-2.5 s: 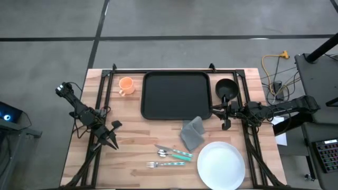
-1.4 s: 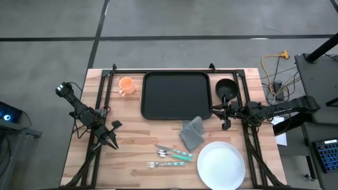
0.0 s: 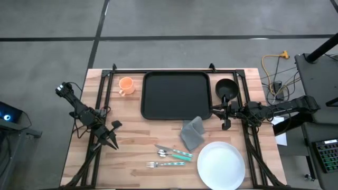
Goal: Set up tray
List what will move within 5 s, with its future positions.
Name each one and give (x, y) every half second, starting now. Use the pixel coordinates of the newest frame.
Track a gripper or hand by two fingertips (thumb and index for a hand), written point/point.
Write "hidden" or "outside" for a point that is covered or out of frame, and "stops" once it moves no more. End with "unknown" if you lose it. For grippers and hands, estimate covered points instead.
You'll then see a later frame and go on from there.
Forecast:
robot's left gripper: (117, 149)/(117, 150) (117, 149)/(117, 150) (117, 149)/(117, 150) (127, 133)/(127, 134) (128, 122)/(128, 123) (139, 99)/(140, 99) (130, 87)/(131, 87) (132, 85)/(133, 86) (130, 82)/(131, 85) stops

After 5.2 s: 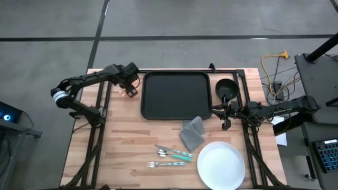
orange mug: (126, 86) (126, 86) (134, 84) (141, 81) (149, 79) (152, 78) (151, 76) stops
hand on the left: outside outside outside outside (123, 189)/(124, 185) (125, 188)/(128, 182) (125, 188)/(130, 181) (126, 188)/(131, 177) (126, 187)/(131, 175) (124, 189)/(128, 183) outside
robot's left gripper: (128, 83)/(131, 87) (130, 86)/(131, 87) (131, 85)/(131, 85) (142, 78)/(142, 78) (148, 81)/(148, 81) (153, 79)/(153, 79) (150, 79)/(150, 79) (149, 77)/(148, 77) (148, 75)/(147, 78) (148, 71)/(147, 75) (155, 94)/(154, 97)

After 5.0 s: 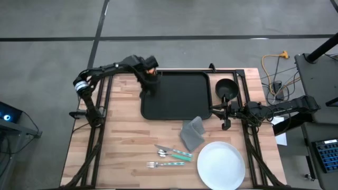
robot's left gripper: (155, 94)/(154, 97) (150, 128)/(147, 132) (139, 136)/(135, 140) (135, 150)/(131, 154) (133, 142)/(129, 146) (126, 137)/(123, 142) (123, 134)/(120, 138) (123, 134)/(120, 138) (125, 134)/(122, 139) stops

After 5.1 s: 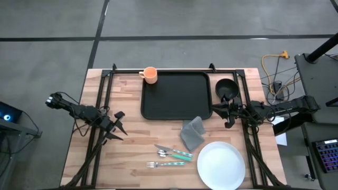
robot's right gripper: (211, 108)/(211, 106) (211, 108)/(211, 106) (212, 112)/(212, 110) (211, 117)/(211, 115) (212, 122)/(211, 120) (213, 126)/(212, 123) (215, 135)/(213, 130) (215, 141)/(213, 136) (214, 145)/(212, 140) (213, 147)/(211, 143) (213, 146)/(212, 144)

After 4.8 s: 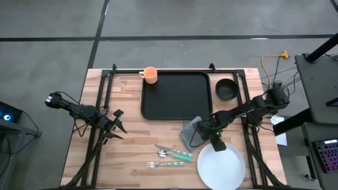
white plate: (221, 166) (221, 167) (221, 168) (209, 163) (185, 134) (170, 114) (160, 102) stops
robot's right gripper: (213, 147)/(211, 143) (213, 147)/(213, 147) (213, 148)/(213, 148) (202, 140)/(202, 140) (186, 114)/(186, 114) (179, 98)/(179, 98) (171, 89)/(171, 89) (172, 90)/(172, 90) stops

